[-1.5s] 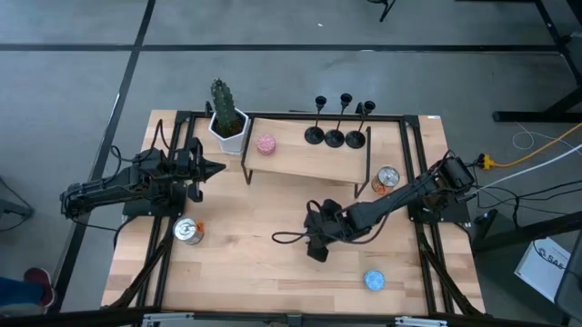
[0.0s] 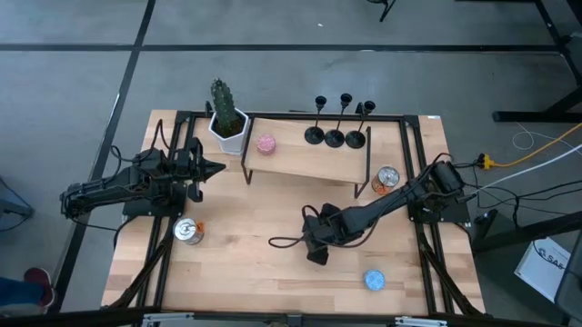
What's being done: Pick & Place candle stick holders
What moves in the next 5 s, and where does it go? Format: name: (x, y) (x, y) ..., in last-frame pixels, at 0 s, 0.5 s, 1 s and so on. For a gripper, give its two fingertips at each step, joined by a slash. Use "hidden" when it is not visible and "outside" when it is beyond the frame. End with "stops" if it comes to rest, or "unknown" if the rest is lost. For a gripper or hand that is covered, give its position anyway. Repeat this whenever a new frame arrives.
robot's right gripper: (310, 243)/(316, 227) (302, 233)/(308, 217) (285, 208)/(292, 191) (274, 179)/(282, 163) (275, 163)/(285, 149) (276, 156)/(288, 141) (275, 156)/(289, 140) (273, 153)/(287, 134) (273, 182)/(280, 166) (289, 164)/(290, 164) (289, 161)/(289, 160)

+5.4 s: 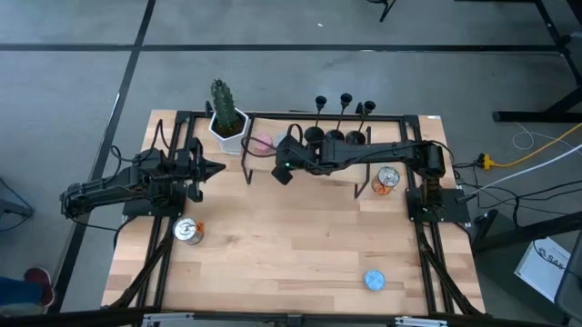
robot's right gripper: (287, 152)/(287, 151) (287, 145)/(287, 144) (284, 153)/(284, 152) (314, 203)/(314, 202) (337, 256)/(337, 256) (363, 270)/(364, 269) (370, 274)/(371, 273) (381, 262)/(382, 261) (378, 266)/(379, 266) (381, 271)/(382, 271) (377, 271)/(378, 270)

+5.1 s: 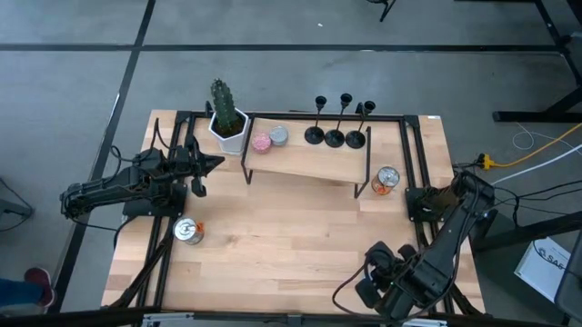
robot's right gripper: (375, 273)/(376, 273) (366, 284)/(369, 282) (363, 285)/(372, 278) (363, 286)/(378, 277) (363, 285)/(383, 277) (363, 284)/(383, 276) (364, 285)/(383, 278) (366, 283)/(386, 276) stops

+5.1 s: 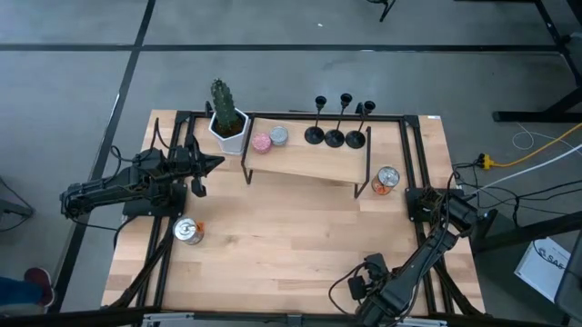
blue candle tin: hidden hidden hidden hidden hidden hidden (266, 184) (268, 161) hidden hidden hidden
robot's right gripper: (364, 281)/(389, 275) (362, 280)/(386, 276) (356, 275)/(374, 270) (338, 257)/(352, 247) (307, 244)/(317, 230) (278, 228)/(284, 212) (255, 189)/(264, 172) (268, 159)/(282, 147) (267, 161)/(282, 147) (267, 158)/(282, 144) (269, 158)/(284, 142)

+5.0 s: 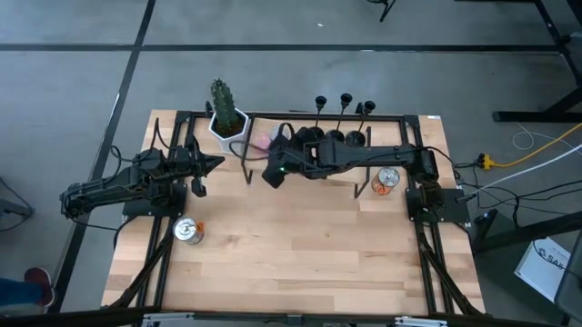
robot's right gripper: (269, 158)/(284, 142) (303, 187)/(311, 175) (320, 209)/(326, 199) (356, 205)/(364, 197) (371, 213)/(379, 206) (375, 208)/(383, 202) (381, 204)/(387, 200) (391, 193)/(394, 186) (389, 193)/(390, 186) (386, 196)/(388, 190) (390, 193)/(392, 187)

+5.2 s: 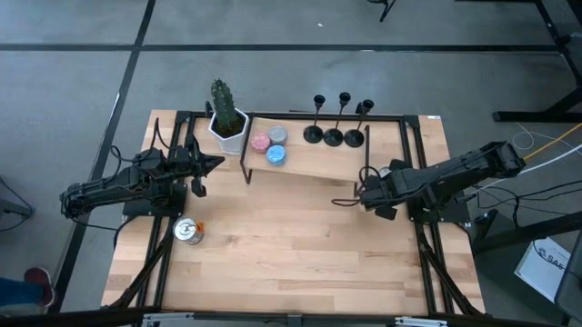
orange drink can: (382, 181) (376, 184) (374, 186) (372, 188) (370, 189) (370, 190) (369, 192) stops
robot's right gripper: (388, 191)/(390, 185) (384, 189)/(386, 183) (382, 187)/(383, 181) (381, 185)/(383, 179) (379, 186)/(381, 182) (381, 183)/(381, 183) (379, 182)/(379, 181) (372, 195)/(372, 195) stops

